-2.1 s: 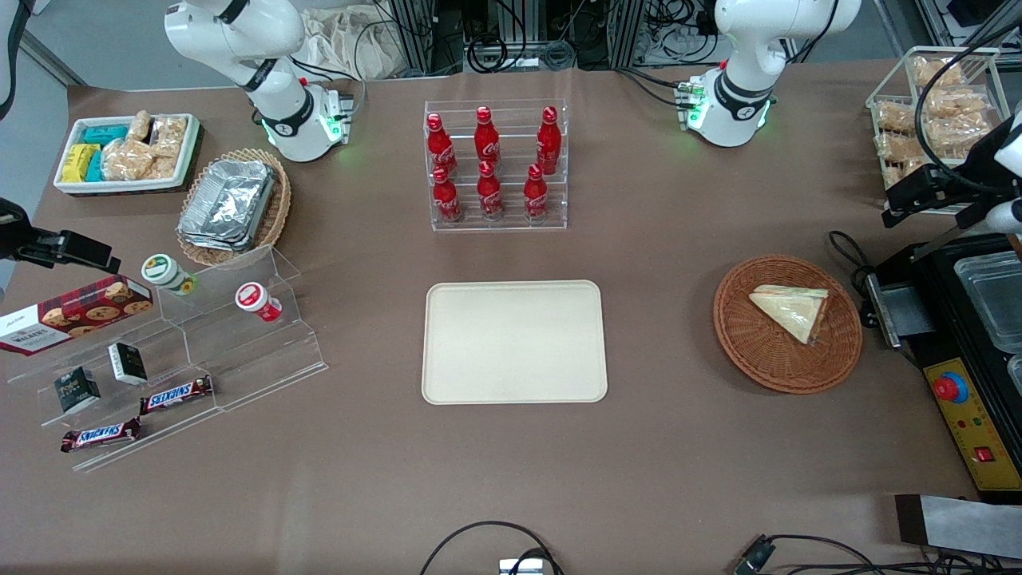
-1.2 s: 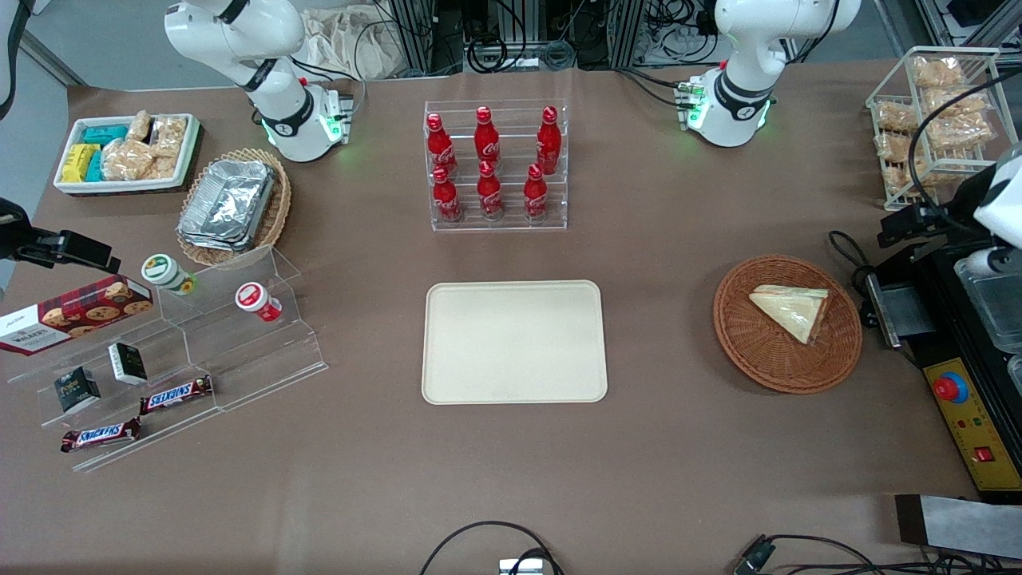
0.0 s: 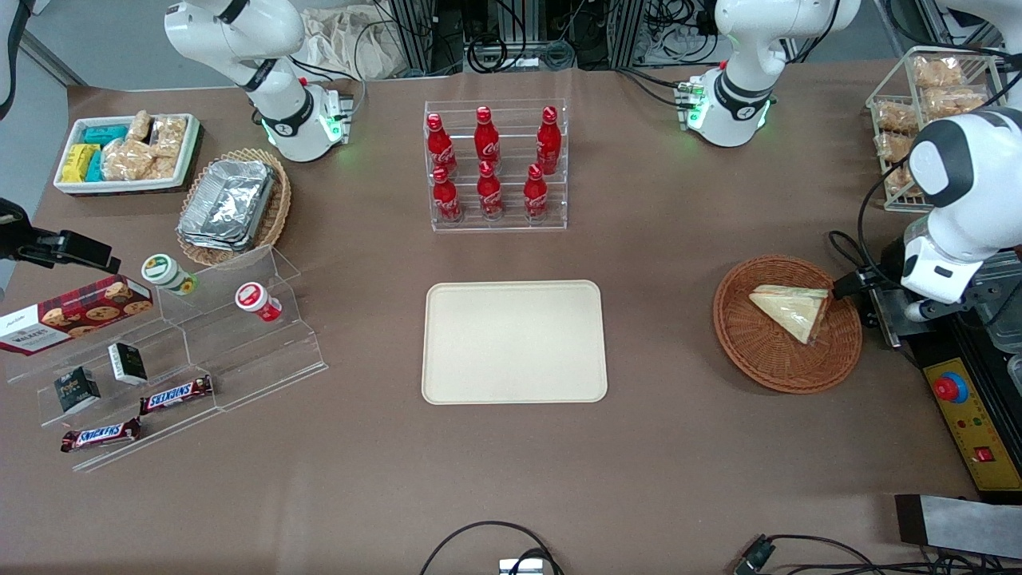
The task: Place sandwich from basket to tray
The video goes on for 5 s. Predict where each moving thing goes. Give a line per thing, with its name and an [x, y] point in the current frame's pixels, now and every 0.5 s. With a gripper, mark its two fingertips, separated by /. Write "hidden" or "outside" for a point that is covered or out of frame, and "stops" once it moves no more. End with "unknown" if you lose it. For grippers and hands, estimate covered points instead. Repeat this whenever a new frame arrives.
triangular sandwich: [794, 308] [794, 308] [794, 308] [794, 308] [793, 307] [792, 305] [790, 304] [773, 299] [740, 297] [694, 302] [649, 312]
gripper: [837, 295]/[880, 281] [822, 297]/[859, 281] [811, 303]/[844, 285] [804, 310]/[834, 291] [794, 316]/[820, 298] [799, 313]/[808, 307] [800, 306]/[810, 302] [783, 295]/[796, 293] [742, 292]/[756, 292] [697, 293]/[711, 294] [645, 309]/[660, 309]

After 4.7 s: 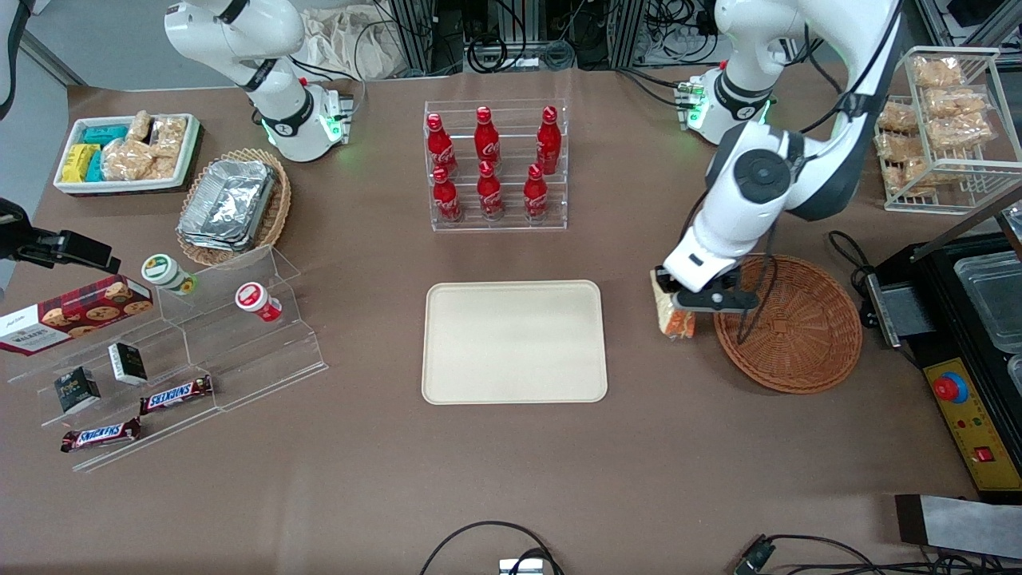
triangular sandwich: [672, 305] [631, 318] [595, 327] [578, 333] [570, 333] stops
gripper: [675, 298]/[689, 299] [628, 315]/[642, 316] [586, 322]/[600, 323] [574, 332]/[587, 333] [573, 335]/[586, 335] [556, 329]/[568, 331] [552, 331]/[575, 333] [547, 338]/[590, 341] [568, 357]/[618, 354] [636, 368]/[691, 354] [685, 367]/[741, 352]

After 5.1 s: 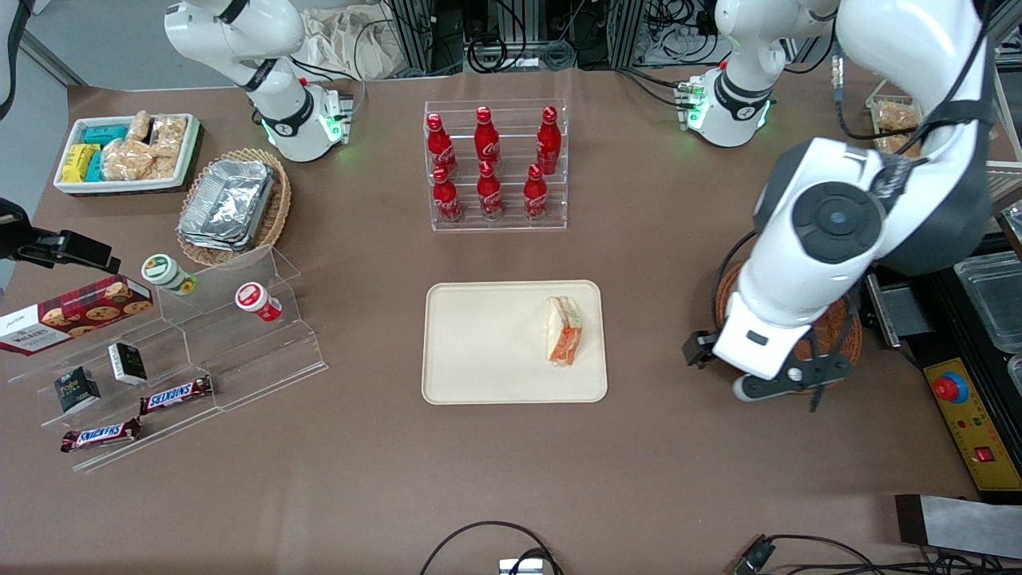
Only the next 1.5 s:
gripper: [700, 364]/[758, 349] [765, 331]/[827, 322] [834, 280]/[903, 280] [848, 242]/[920, 242]

